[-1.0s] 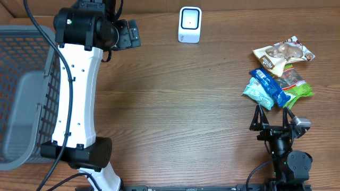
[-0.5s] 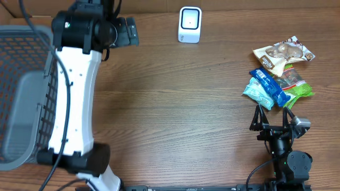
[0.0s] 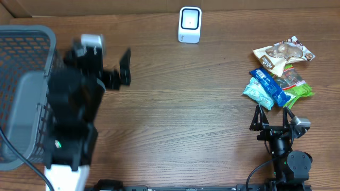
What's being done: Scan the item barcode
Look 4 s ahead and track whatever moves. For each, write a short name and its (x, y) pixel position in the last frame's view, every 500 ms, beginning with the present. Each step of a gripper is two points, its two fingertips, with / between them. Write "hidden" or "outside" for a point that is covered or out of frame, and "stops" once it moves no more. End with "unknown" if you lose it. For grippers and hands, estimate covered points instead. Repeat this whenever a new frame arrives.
robot's left gripper: (90, 45)/(126, 50) (97, 97)/(129, 102) (102, 109)/(130, 115) stops

